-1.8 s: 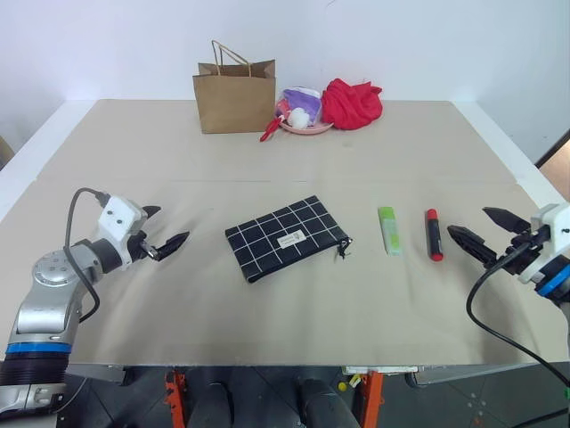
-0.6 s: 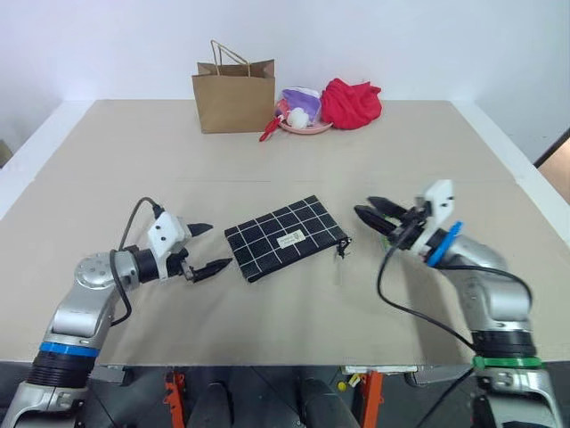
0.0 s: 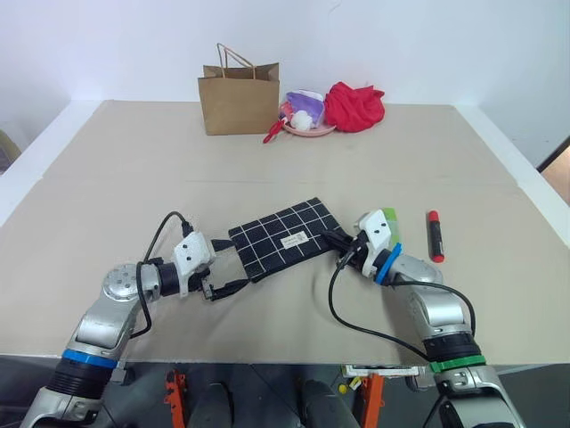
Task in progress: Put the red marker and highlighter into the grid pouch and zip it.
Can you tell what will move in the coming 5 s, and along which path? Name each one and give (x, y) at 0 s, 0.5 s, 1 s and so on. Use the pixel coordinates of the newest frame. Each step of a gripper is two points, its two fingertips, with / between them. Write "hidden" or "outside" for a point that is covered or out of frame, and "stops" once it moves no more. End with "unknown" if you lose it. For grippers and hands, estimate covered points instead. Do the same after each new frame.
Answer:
black grid pouch: (289, 239) (291, 237) (291, 233) (291, 230) (292, 228) (295, 229) stops
left gripper: (236, 243)/(250, 281) (247, 243)/(253, 288) (265, 249)/(269, 271) (273, 249)/(274, 259) (273, 245)/(273, 251) (274, 245)/(274, 250) (270, 239)/(270, 244) stops
right gripper: (321, 235)/(325, 231) (322, 231)/(327, 228) (323, 232)/(327, 230) (324, 227)/(337, 216) (324, 217)/(352, 192) (330, 232)/(356, 203) (340, 262)/(364, 228) (342, 264)/(366, 232) (348, 251)/(359, 236) (351, 258)/(363, 241) (353, 267)/(373, 240)

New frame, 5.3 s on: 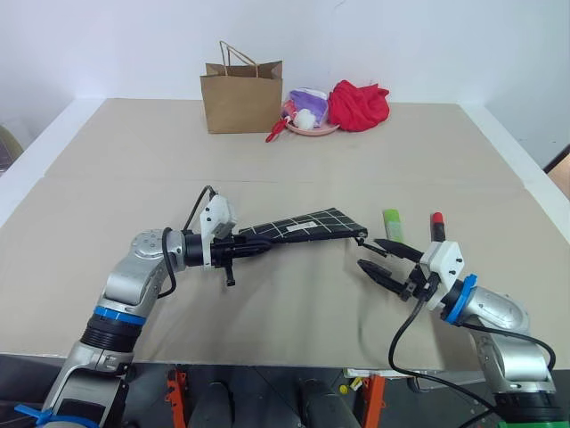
black grid pouch: (298, 227) (299, 227) (309, 237) (314, 234) stops
green highlighter: (391, 232) (391, 232) (391, 232) (391, 232) (391, 232) (391, 232) (391, 232) (391, 232) (389, 231) (383, 229) (378, 227)
left gripper: (273, 240)/(273, 245) (273, 240)/(273, 245) (278, 238)/(278, 243) (282, 241)/(282, 246) (287, 238)/(287, 244) (290, 236)/(290, 241) (289, 235)/(289, 241) (283, 235)/(283, 240) stops
right gripper: (357, 261)/(373, 240) (362, 250)/(365, 246) (335, 262)/(338, 258) (302, 251)/(304, 246) (295, 258)/(299, 243) (296, 260)/(302, 235) (339, 235)/(360, 206) (375, 229)/(409, 221) (379, 238)/(411, 232) (379, 239)/(402, 227) (380, 239)/(393, 222)

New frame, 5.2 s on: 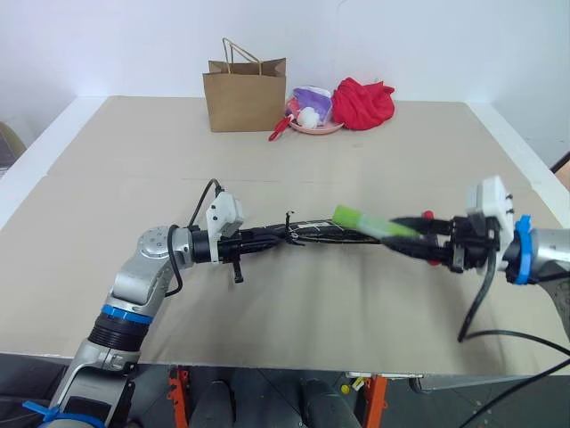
black grid pouch: (315, 232) (317, 235) (320, 239) (322, 236) (322, 238) (323, 239) (326, 240) (328, 241) (330, 243) (328, 238) (325, 236)
green highlighter: (376, 226) (364, 248) (357, 252) (343, 243) (334, 239) (335, 240) (339, 241) (344, 243) (345, 243) hidden hidden
red and black marker: (433, 238) hidden hidden hidden (434, 238) (429, 237) (404, 233) (377, 243) (369, 257) (358, 248) (338, 240)
left gripper: (281, 235)/(281, 240) (285, 236)/(285, 241) (290, 237)/(290, 242) (291, 237)/(291, 242) (288, 236)/(288, 242) (288, 235)/(288, 241) (290, 235)/(290, 241) (292, 235)/(292, 241) (295, 236)/(295, 241) stops
right gripper: (380, 240)/(389, 220) (370, 260)/(378, 241) (362, 263)/(370, 244) (384, 252)/(399, 230) (416, 243)/(443, 228) (409, 245)/(438, 239) (401, 244)/(418, 234) (389, 256)/(395, 242) (381, 269)/(387, 254) (368, 268)/(373, 243) (352, 267)/(355, 226)

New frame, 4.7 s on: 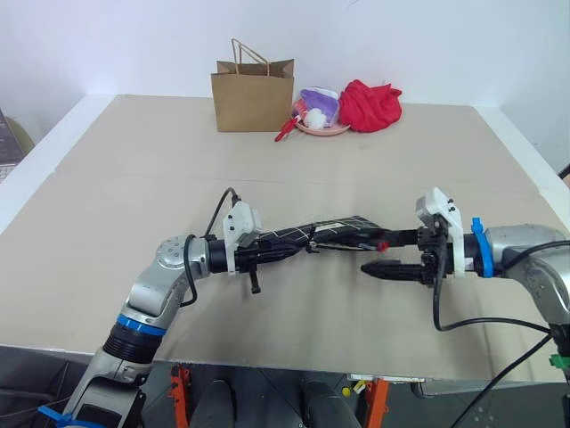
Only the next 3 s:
black grid pouch: (326, 235) (324, 236) (326, 238) (328, 238) (326, 235) (315, 235) (313, 250)
red and black marker: (351, 243) (330, 238) hidden hidden hidden hidden hidden
left gripper: (301, 243)/(301, 248) (291, 236)/(291, 242) (293, 236)/(293, 242) (296, 236)/(296, 242) (296, 235)/(296, 241) (291, 236)/(291, 242) (280, 235)/(287, 261)
right gripper: (361, 267)/(363, 235) (346, 267)/(349, 219) (290, 256)/(301, 216) (286, 236)/(289, 232) (313, 224)/(315, 219) (374, 238)/(376, 234) (383, 253)/(394, 232)

